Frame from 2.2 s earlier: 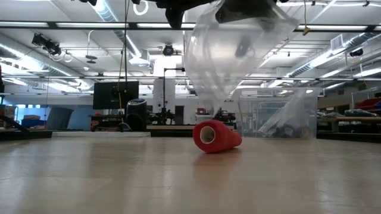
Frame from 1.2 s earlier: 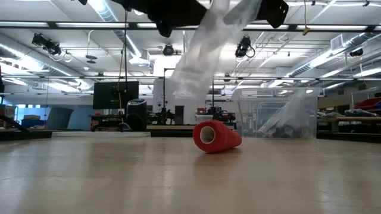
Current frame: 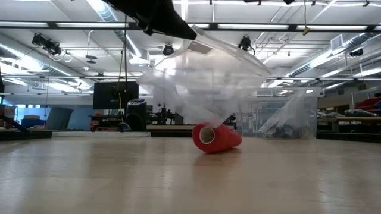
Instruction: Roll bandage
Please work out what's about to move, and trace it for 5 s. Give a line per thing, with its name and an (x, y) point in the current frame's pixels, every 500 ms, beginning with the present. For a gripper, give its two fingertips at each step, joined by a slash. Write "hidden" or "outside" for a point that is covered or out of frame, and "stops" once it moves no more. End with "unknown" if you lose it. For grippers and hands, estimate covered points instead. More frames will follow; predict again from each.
clear plastic zipper bag: (206, 77) (195, 66) (185, 54) (174, 43) (176, 41) (182, 41) (184, 51) (182, 60) (188, 59) (182, 76) (179, 87)
robot's left gripper: (196, 37)/(196, 37) (156, 26)/(156, 26) (143, 13)/(143, 13) (142, 8)/(142, 8) (143, 9)/(143, 9) (158, 15)/(158, 15) (173, 15)/(173, 15) (176, 23)/(176, 23) (175, 26)/(175, 26) (157, 34)/(157, 34) (159, 52)/(159, 52)
robot's right gripper: outside (269, 38)/(269, 39) (232, 25)/(233, 33) (220, 9)/(221, 22) (214, 18)/(214, 18) (203, 21)/(203, 21) (189, 29)/(189, 29) (195, 37)/(195, 38) (214, 35)/(215, 43) (241, 19)/(238, 31) (242, 71)/(228, 68)

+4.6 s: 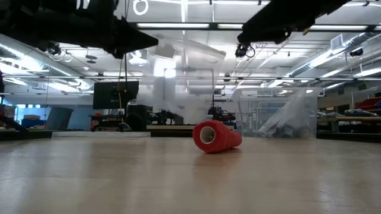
red bandage roll: (217, 137) (217, 137) (216, 137) (212, 136) (198, 59) (190, 7) (189, 7) (189, 7) (193, 5) (192, 10) (190, 15)
clear plastic zipper bag: (180, 80) (178, 89) (177, 97) (177, 98) (178, 95) (179, 88) (180, 80) (180, 73) (181, 74) (178, 71) (175, 66)
robot's left gripper: (158, 41)/(158, 41) (159, 54)/(159, 54) (158, 61)/(158, 61) (158, 63)/(158, 63) (158, 62)/(158, 62) (159, 37)/(159, 37) (160, 30)/(160, 30) (160, 29)/(160, 29) (159, 34)/(159, 34) (169, 30)/(169, 30) (169, 26)/(169, 26)
robot's right gripper: (242, 28)/(238, 37) (241, 81)/(223, 76) (227, 132)/(204, 121) (224, 146)/(202, 137) (185, 64)/(182, 62) outside outside/(180, 1) (184, 1)/(187, 2) outside (192, 1)/(195, 3) (192, 2)/(196, 4)

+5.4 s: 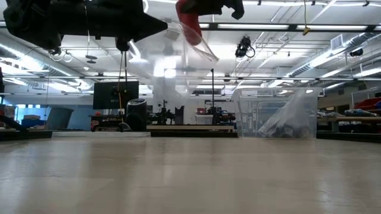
red bandage roll: (189, 20) (184, 10) (176, 5) (185, 0) (199, 6) (199, 18) (193, 29) (195, 45) (191, 68) (188, 91) (187, 101)
clear plastic zipper bag: (173, 63) (176, 63) (171, 48) (186, 33) (185, 33) (180, 38) (177, 39) (189, 33) (191, 49) (193, 65) (193, 74)
robot's left gripper: (167, 26)/(167, 26) (167, 30)/(167, 30) (171, 6)/(171, 6) outside outside outside outside outside outside (175, 16)/(175, 16) (175, 27)/(175, 27)
robot's right gripper: (185, 12)/(188, 14) (178, 2)/(181, 4) outside outside outside (189, 13)/(190, 14) (183, 16)/(185, 22) outside outside outside (186, 5)/(186, 13)

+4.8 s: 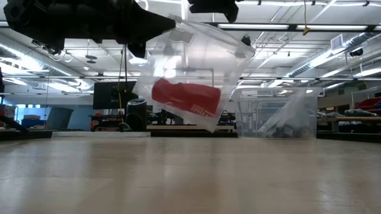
red bandage roll: (186, 98) (187, 107) (187, 112) (183, 112) (178, 109) (175, 106) (177, 103) (177, 103) (193, 111) (226, 124) (218, 122)
clear plastic zipper bag: (193, 71) (193, 78) (195, 82) (192, 82) (187, 81) (182, 81) (185, 80) (186, 80) (201, 83) (227, 93) (222, 90)
robot's left gripper: (175, 23)/(175, 23) (177, 35)/(177, 35) (177, 36)/(177, 36) (178, 32)/(178, 32) (178, 27)/(178, 27) (178, 29)/(178, 29) (178, 25)/(178, 25) (178, 26)/(178, 26) (178, 27)/(178, 27) (178, 22)/(178, 22) (179, 34)/(178, 27)
robot's right gripper: (190, 1)/(192, 10) (179, 21)/(180, 30) (180, 32)/(180, 33) (191, 42)/(191, 42) (212, 56)/(212, 56) (198, 26)/(200, 32) (190, 29)/(191, 33) (191, 35)/(191, 36) (203, 42)/(203, 43) (228, 54)/(228, 55) (223, 50)/(223, 51)

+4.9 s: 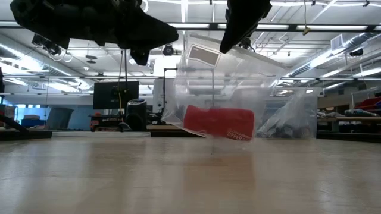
red bandage roll: (219, 122) (216, 121) (212, 118) (213, 118) (213, 118) (214, 117) (215, 116) stops
clear plastic zipper bag: (223, 90) (220, 89) (217, 86) (218, 85) (219, 85) (220, 84) stops
robot's left gripper: (177, 36)/(176, 31) (197, 49)/(196, 38) (211, 50)/(211, 49) (211, 48)/(211, 48) stops
robot's right gripper: (223, 51)/(223, 52) (221, 50)/(221, 50) (221, 49)/(220, 50) (222, 38)/(222, 44) (221, 30)/(222, 38) (227, 42)/(227, 46) (225, 43)/(225, 46) (225, 38)/(225, 40) (232, 43)/(232, 43) (228, 30)/(229, 36) (226, 33)/(226, 37)

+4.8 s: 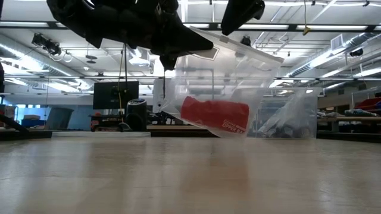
red bandage roll: (215, 115) (217, 113) (218, 111) (209, 107) (199, 103) (201, 98) (203, 98) (207, 92) (211, 86) (209, 85) (202, 81)
clear plastic zipper bag: (221, 83) (221, 82) (221, 80) (216, 78) (208, 76) (209, 69) (211, 69) (214, 63) (215, 57) (213, 56) (208, 54)
robot's left gripper: (212, 46)/(212, 46) (213, 41)/(213, 41) (213, 42)/(213, 42) (213, 41)/(213, 41) (211, 33)/(211, 33) (210, 30)/(210, 30) (210, 32)/(210, 32) (211, 25)/(211, 25) (212, 17)/(212, 17) (210, 13)/(210, 13) (208, 10)/(208, 10)
robot's right gripper: (224, 29)/(225, 34) (226, 38)/(227, 42) (226, 40)/(226, 41) (236, 43)/(236, 44) (245, 46)/(245, 46) (262, 52)/(262, 53) (239, 21)/(241, 26) (233, 22)/(235, 26) (234, 24)/(234, 25) (242, 26)/(242, 26) (246, 27)/(246, 28)

